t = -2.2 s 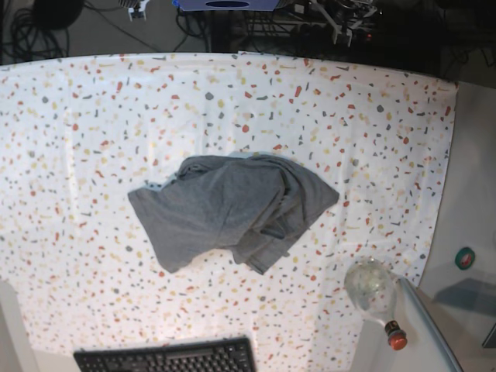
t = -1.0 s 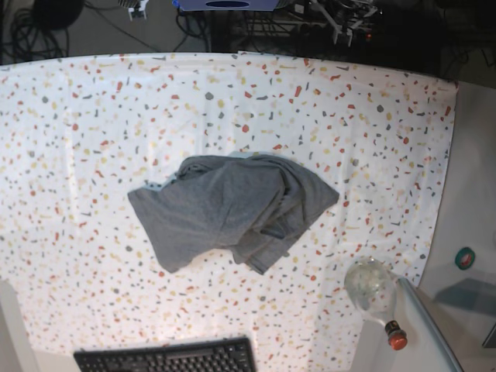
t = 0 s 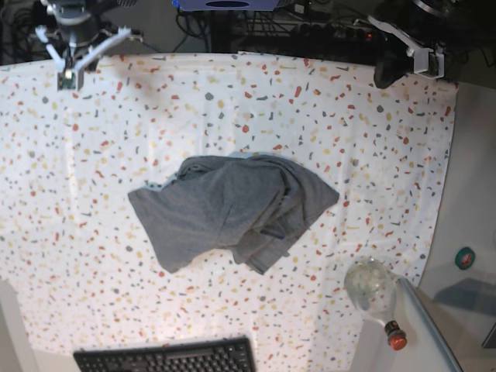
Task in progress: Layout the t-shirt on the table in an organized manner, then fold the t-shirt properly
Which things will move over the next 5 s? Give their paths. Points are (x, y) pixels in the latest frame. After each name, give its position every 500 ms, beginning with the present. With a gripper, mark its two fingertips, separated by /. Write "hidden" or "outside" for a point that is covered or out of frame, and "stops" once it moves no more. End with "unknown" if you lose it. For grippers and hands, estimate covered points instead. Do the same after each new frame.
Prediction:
grey t-shirt: (230, 207) (230, 207) (230, 207) (230, 207) (229, 206) (226, 206) (214, 210) stops
robot's left gripper: (382, 85)/(382, 85) (437, 161)/(430, 164) (475, 152)/(468, 156) (476, 151)/(471, 154) (427, 176)/(427, 176) (308, 217)/(307, 217) (335, 184)/(335, 184) (432, 156)/(432, 156) (432, 151)/(420, 154) stops
robot's right gripper: (90, 74)/(89, 74) (199, 187)/(164, 194) (263, 210)/(230, 214) (258, 220)/(227, 220) (244, 202)/(242, 202) (178, 210)/(176, 210) (125, 250)/(115, 248) (126, 212)/(96, 192) (129, 215)/(106, 195) (138, 215)/(137, 214) (127, 197)/(112, 183)

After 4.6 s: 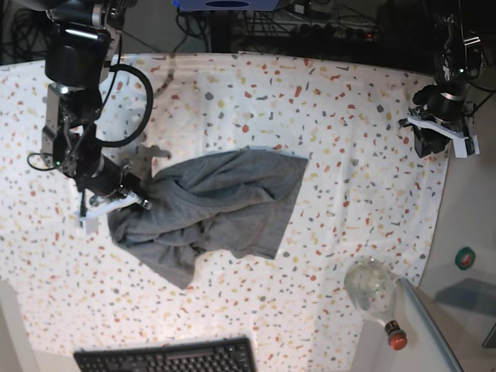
grey t-shirt: (211, 211) (211, 211) (211, 211) (205, 209) (202, 208) (201, 208) (199, 208) (187, 251) (172, 276) (147, 251) (143, 226)
robot's left gripper: (434, 152)/(422, 155) (434, 153)/(422, 156) (433, 151)/(421, 154) (434, 152)/(421, 155) (355, 212)/(323, 200) (269, 230)/(231, 196) (257, 222)/(230, 197) (254, 238)/(253, 237) outside (223, 241)/(221, 239) (207, 100)/(207, 98)
robot's right gripper: (139, 210)/(138, 210) (125, 199)/(108, 181) (131, 215)/(115, 198) (121, 189)/(120, 188) (117, 185)/(116, 184) (112, 185)/(111, 185) (112, 186)/(111, 186) (107, 204)/(106, 204) outside (28, 238)/(27, 237) (47, 156)/(46, 155)

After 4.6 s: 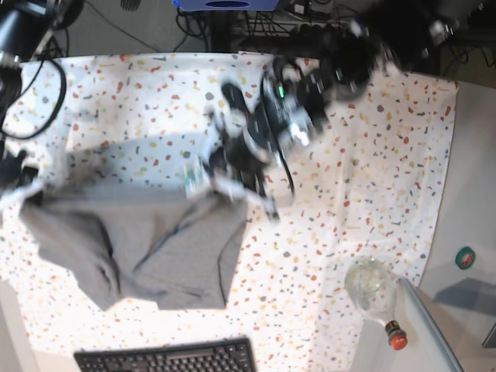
grey t-shirt: (142, 246) (143, 221) (144, 196) (145, 186) (141, 184) (148, 177) (146, 175) (146, 175) (146, 178) (156, 183) (150, 189)
robot's left gripper: (213, 179)/(212, 177) (209, 100)/(208, 97) (255, 194)/(208, 154) (230, 265)/(230, 265) (191, 205)/(191, 205) (257, 216)/(257, 216) (394, 162)/(394, 162) (386, 164)/(366, 162) (312, 150)/(286, 139) (288, 114)/(267, 92) (195, 112)/(181, 83)
robot's right gripper: (34, 196)/(33, 195) (49, 161)/(39, 156) (37, 161)/(15, 152) (142, 145)/(142, 145) (95, 119)/(94, 119) (59, 167)/(59, 167) (91, 121)/(72, 104) (100, 100)/(83, 81) (110, 112)/(109, 111) (60, 209)/(59, 209) (26, 264)/(24, 263)

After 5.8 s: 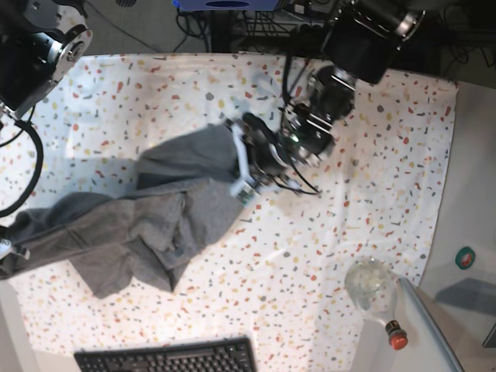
grey t-shirt: (141, 212) (169, 219) (172, 217) (172, 217) (171, 225) (149, 306) (143, 267) (154, 235) (168, 213) (172, 208) (172, 208)
robot's left gripper: (242, 168)/(241, 168) (283, 202)/(283, 202) (330, 172)/(328, 172) (346, 182)/(312, 177) (330, 198)/(328, 198) outside (295, 282)/(293, 281) (312, 124)/(311, 123) (329, 142)/(327, 141) (396, 154)/(367, 148) (431, 145)/(406, 144)
robot's right gripper: (6, 275)/(5, 274) (16, 232)/(14, 232) (14, 216)/(13, 216) (14, 217)/(13, 216) (15, 221)/(14, 221) outside outside (13, 138)/(12, 138) (0, 148)/outside (43, 140)/(23, 129) (150, 138)/(121, 146)

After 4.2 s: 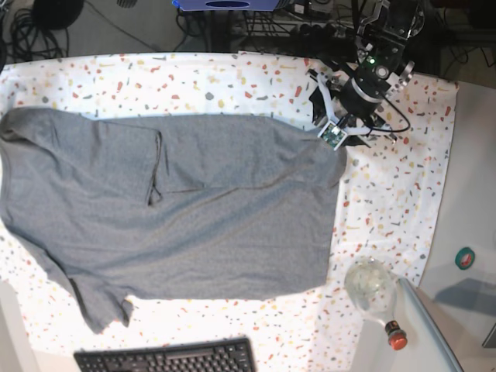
grey t-shirt: (172, 208) (172, 208) (172, 208) (172, 207) (172, 207) (171, 206) (169, 202) (167, 198) (167, 198) (165, 197) (163, 204)
robot's left gripper: (344, 142)/(321, 124) (421, 154)/(394, 153) (433, 146)/(407, 145) (432, 145)/(406, 144) (430, 138)/(405, 138) (432, 140)/(407, 141) (433, 156)/(408, 157) (414, 191)/(387, 185) (286, 219)/(286, 219) (303, 222)/(303, 222) (295, 251)/(295, 251)
robot's right gripper: outside (99, 145)/(75, 140) (158, 138)/(130, 147) (162, 145)/(145, 150) (153, 146)/(152, 147) (99, 110)/(98, 110) (46, 59)/(45, 59) (12, 59)/(7, 59) (1, 171)/(1, 171) (25, 173)/(24, 173) (27, 235)/(27, 235)

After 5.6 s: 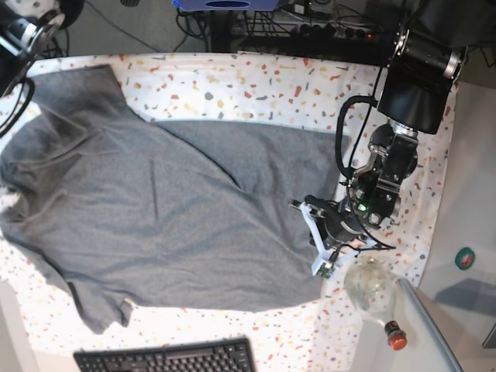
grey t-shirt: (163, 206) (163, 206) (163, 206) (164, 205) (173, 199) (181, 193) (187, 190) (183, 197) (179, 204) stops
robot's left gripper: (314, 242)/(313, 242) (339, 230)/(315, 213) (316, 202)/(295, 183) (303, 195)/(297, 190) (316, 180)/(315, 179) (330, 92)/(329, 91) (341, 76)/(340, 75) (336, 100)/(335, 99) (329, 123)/(327, 122) (342, 105)/(313, 66) (352, 130)/(352, 130)
robot's right gripper: outside (5, 185)/(4, 185) (13, 180)/(12, 180) (12, 180)/(12, 180) (15, 154)/(15, 154) (32, 126)/(32, 126) (42, 143)/(37, 142) (40, 183)/(40, 183) (2, 224)/(1, 223) (14, 186)/(13, 186) (17, 156)/(17, 156)

